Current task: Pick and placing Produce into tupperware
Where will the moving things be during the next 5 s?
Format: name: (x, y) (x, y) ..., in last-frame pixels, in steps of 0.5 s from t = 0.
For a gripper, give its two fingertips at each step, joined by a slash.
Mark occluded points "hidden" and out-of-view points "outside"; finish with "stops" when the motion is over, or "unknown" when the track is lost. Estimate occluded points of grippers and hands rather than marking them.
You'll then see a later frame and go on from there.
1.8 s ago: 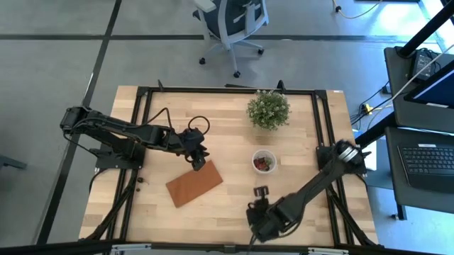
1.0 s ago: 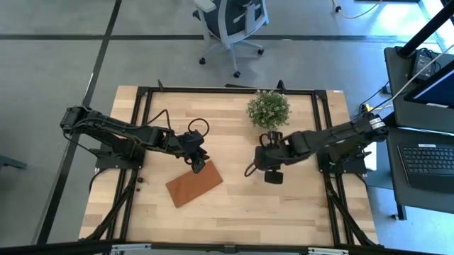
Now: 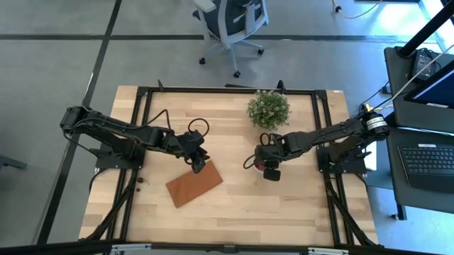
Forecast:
robot's left gripper: (207, 153)/(209, 157) (207, 153)/(209, 157) (207, 152)/(209, 157) (207, 146)/(210, 153) (202, 138)/(205, 148) (183, 146)/(183, 154) (159, 162)/(160, 171) (150, 168)/(149, 179) (148, 174)/(146, 184) (145, 176)/(144, 187) (143, 178)/(142, 185)
robot's right gripper: (265, 162)/(266, 157) (261, 162)/(261, 157) (260, 163)/(261, 157) (257, 163)/(258, 152) (267, 149)/(268, 137) (277, 142)/(277, 131) (271, 139)/(273, 127) (265, 140)/(267, 129) stops

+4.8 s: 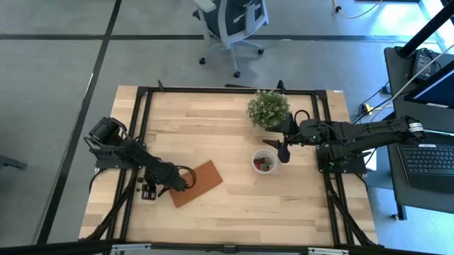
dark green produce piece: (140, 180) (140, 180) (140, 180) hidden (254, 147) (259, 142) (266, 138) (267, 141) (268, 152) (269, 155) (268, 159)
robot's left gripper: (146, 177)/(144, 186) (143, 180)/(143, 183) (143, 186)/(143, 186) (166, 195)/(166, 195) (238, 165)/(238, 165) (260, 140)/(260, 140) (266, 136)/(266, 136) (268, 140)/(268, 140) (271, 151)/(271, 151) (270, 157)/(270, 157) (270, 159)/(270, 159)
robot's right gripper: (263, 141)/(265, 130) (263, 141)/(265, 130) (263, 141)/(265, 130) (262, 140)/(264, 129) (262, 139)/(264, 129) (262, 143)/(263, 132) (262, 143)/(263, 132) (263, 148)/(264, 137) (276, 159)/(276, 149) stops

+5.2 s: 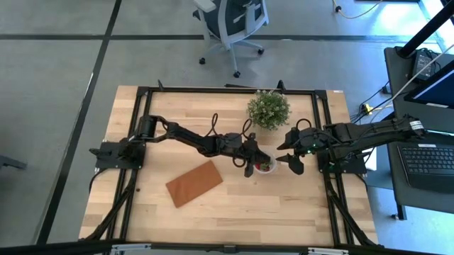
robot's left gripper: (270, 159)/(270, 159) (262, 161)/(262, 167) (239, 171)/(238, 174) (224, 177)/(223, 181) (185, 175)/(186, 184) (157, 178)/(158, 187) (150, 181)/(152, 189) (140, 181)/(142, 190) (135, 182)/(137, 191) stops
robot's right gripper: (277, 160)/(277, 150) (277, 160)/(277, 150) (275, 159)/(276, 149) (274, 158)/(274, 148) (273, 155)/(274, 144) (271, 154)/(271, 143) (268, 149)/(269, 138) (263, 143)/(265, 133) (259, 143)/(261, 133) stops

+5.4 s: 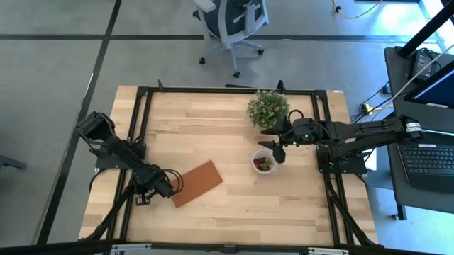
robot's left gripper: (136, 188)/(136, 190) (139, 190)/(139, 190) (170, 190)/(170, 191) (216, 167)/(216, 168) (252, 157)/(252, 159) (265, 163)/(265, 165) (261, 159)/(261, 160) (261, 159)/(261, 160) (261, 158)/(262, 161) (265, 151)/(266, 157) (225, 111)/(225, 119)
robot's right gripper: (259, 143)/(261, 133) (259, 143)/(261, 133) (258, 143)/(261, 133) (261, 141)/(263, 131) (276, 141)/(277, 131) (283, 142)/(284, 132) (283, 143)/(284, 133) (283, 143)/(284, 133) (283, 143)/(284, 133) (283, 142)/(284, 132) (293, 135)/(293, 123)

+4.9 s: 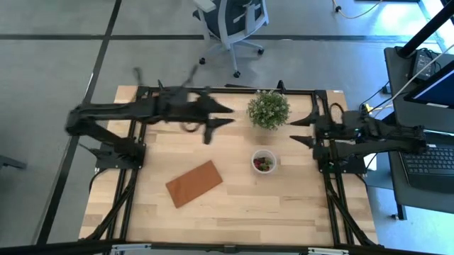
robot's left gripper: (235, 113)/(236, 121) (196, 116)/(196, 123) (180, 124)/(180, 130) (175, 125)/(176, 131) (178, 125)/(178, 131) stops
robot's right gripper: (289, 137)/(289, 125) (297, 126)/(300, 115) (299, 128)/(302, 118) (298, 126)/(301, 117) (298, 125)/(301, 116) (291, 127)/(294, 119) stops

